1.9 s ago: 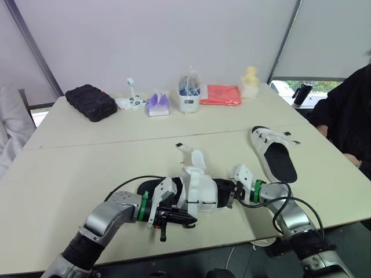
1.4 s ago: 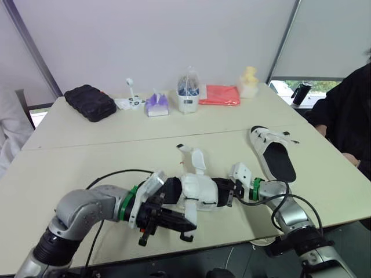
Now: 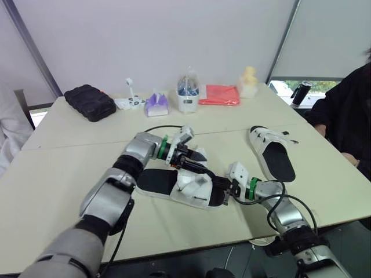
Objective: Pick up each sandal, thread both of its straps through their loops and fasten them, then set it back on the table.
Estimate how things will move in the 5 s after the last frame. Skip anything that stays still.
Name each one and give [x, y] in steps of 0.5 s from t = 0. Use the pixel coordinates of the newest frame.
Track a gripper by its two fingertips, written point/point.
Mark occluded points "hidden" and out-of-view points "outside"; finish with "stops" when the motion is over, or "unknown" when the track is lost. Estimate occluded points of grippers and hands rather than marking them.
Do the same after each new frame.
left gripper: [213, 173]/[207, 160] [212, 180]/[209, 169] [213, 177]/[212, 173] [205, 160]/[203, 158] [197, 143]/[195, 144] [187, 155]/[184, 153] [188, 148]/[182, 141] [200, 133]/[189, 125] [204, 150]/[192, 144] [201, 153]/[191, 147] [201, 146]/[191, 142]

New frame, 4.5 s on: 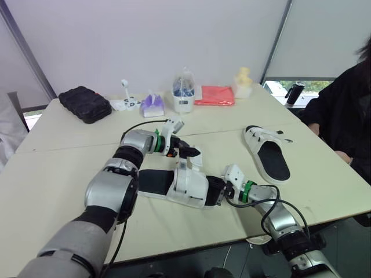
left gripper: [201, 153]/[191, 147] [201, 146]/[191, 142] [200, 140]/[191, 138] [200, 133]/[192, 134] [204, 139]/[198, 139] [207, 144]/[204, 145] [206, 150]/[204, 152] [202, 158]/[200, 160] [200, 157]/[199, 165] [205, 139]/[205, 155] [196, 165]/[200, 142]

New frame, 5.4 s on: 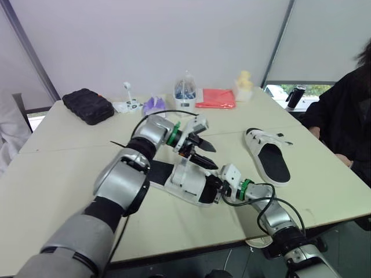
left gripper: [219, 169]/[216, 151] [213, 183]/[214, 164] [210, 183]/[210, 180] [210, 181]/[210, 171] [209, 179]/[210, 163] [207, 182]/[211, 162] [211, 177]/[210, 158] [213, 167]/[206, 152] [204, 161]/[199, 148] [196, 158]/[195, 146] [197, 170]/[200, 156]

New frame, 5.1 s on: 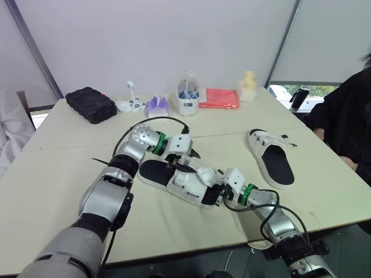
left gripper: [198, 172]/[201, 158] [200, 176]/[206, 161] [213, 173]/[216, 161] [214, 159]/[211, 155] [207, 148]/[203, 146] [199, 137]/[195, 137] [199, 141]/[195, 141] [163, 109]/[155, 110] [151, 95]/[141, 95] [173, 112]/[162, 109] [184, 145]/[179, 144]

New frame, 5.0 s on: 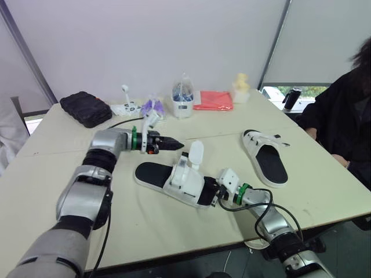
white sandal with black insole: [179, 183] [179, 183] [179, 184] [180, 184] [182, 185] [182, 185] [181, 186] [174, 192] [174, 192] [172, 191] [170, 191]
left gripper: [184, 145]/[179, 144] [191, 148]/[185, 146] [198, 151]/[191, 148] [207, 154]/[199, 149] [220, 156]/[212, 151] [219, 151]/[216, 150] [211, 159]/[208, 157] [189, 182]/[188, 186] [187, 168]/[183, 191] [192, 164]/[186, 173] [198, 161]/[189, 156]
right gripper: [203, 182]/[202, 191] [203, 182]/[202, 191] [203, 183]/[202, 191] [204, 183]/[203, 192] [206, 185]/[204, 194] [207, 186]/[205, 194] [204, 184]/[203, 193] [199, 185]/[199, 194] [199, 186]/[199, 195] [197, 184]/[197, 194] [195, 183]/[195, 192]

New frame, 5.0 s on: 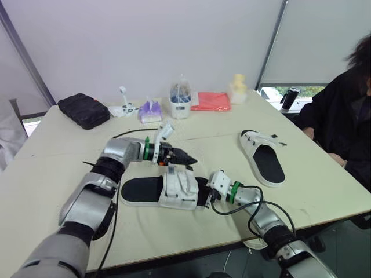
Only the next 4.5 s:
left gripper: [198, 161]/[189, 156] [196, 172]/[192, 168] [201, 146]/[199, 144] [201, 160]/[200, 161] [197, 186]/[196, 194] [171, 201]/[169, 189] [181, 221]/[174, 206] [195, 226]/[185, 212] [202, 221]/[196, 214] [199, 199]/[197, 198]

